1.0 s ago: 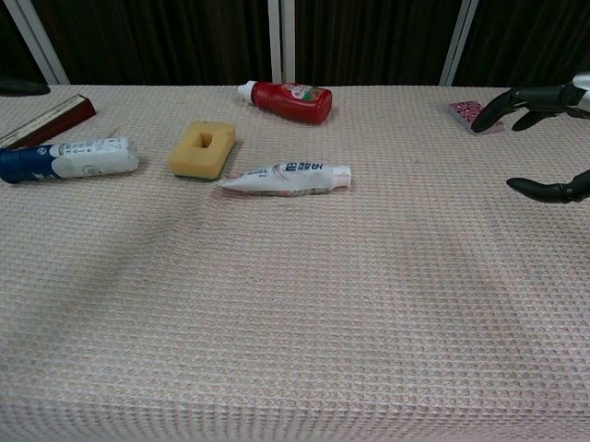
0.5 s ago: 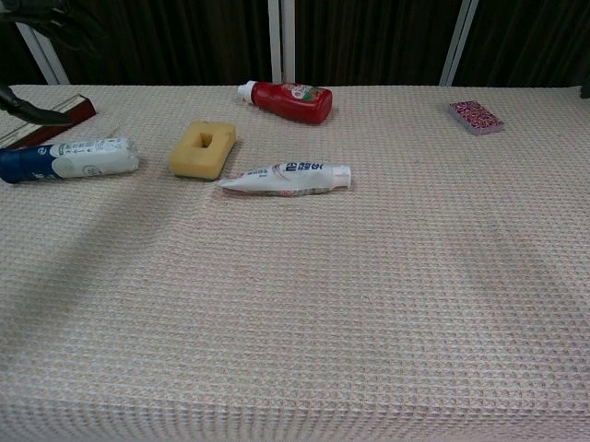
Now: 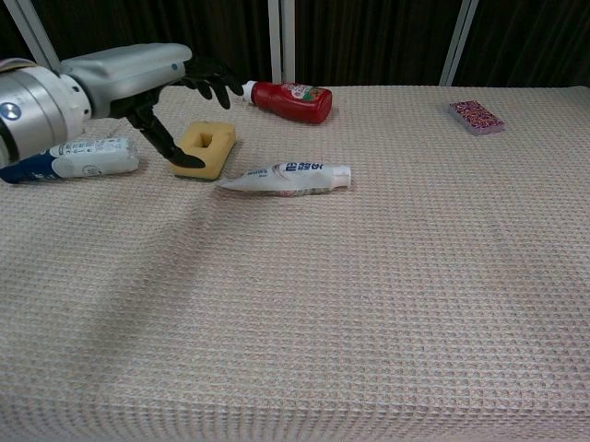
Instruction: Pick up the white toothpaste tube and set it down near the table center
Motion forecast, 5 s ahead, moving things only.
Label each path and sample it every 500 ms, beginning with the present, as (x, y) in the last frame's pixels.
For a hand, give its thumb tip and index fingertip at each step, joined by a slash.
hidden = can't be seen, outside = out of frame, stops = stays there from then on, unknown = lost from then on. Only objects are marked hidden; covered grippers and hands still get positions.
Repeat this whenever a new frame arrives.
white toothpaste tube: (287, 179) (287, 179) (287, 179) (286, 180) (276, 185) (261, 181) (270, 147) (292, 136) (307, 112) (318, 102) (319, 108)
left robot hand: (205, 165)/(228, 108) (268, 188)/(281, 146) (297, 192)/(302, 164) (308, 188)/(303, 166) (304, 187)/(298, 168) (291, 176)/(289, 158) (297, 136)/(298, 110) (321, 121)/(328, 87) (336, 93)/(347, 53) (348, 84)/(359, 44) (348, 90)/(357, 48)
right robot hand: outside outside outside outside outside outside outside (517, 67)/(555, 0) (440, 79)/(479, 0) (425, 65)/(456, 0) (417, 62)/(447, 0)

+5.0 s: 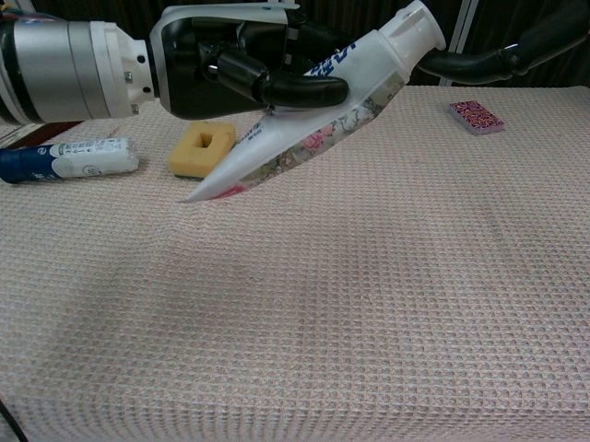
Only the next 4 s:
white toothpaste tube: (319, 108) (300, 143) (294, 153) (301, 154) (277, 167) (270, 201) (290, 208) stops
left robot hand: (348, 90)/(357, 48) (336, 122)/(351, 83) (334, 134)/(346, 99) (348, 130)/(356, 96) (315, 147)/(324, 114) (281, 186)/(285, 163) (230, 161)/(232, 147) (175, 96)/(167, 85) outside
right robot hand: (417, 62)/(447, 0) (431, 40)/(459, 30) (419, 38)/(452, 26) (376, 47)/(404, 32) (473, 0)/(507, 0) outside outside outside outside

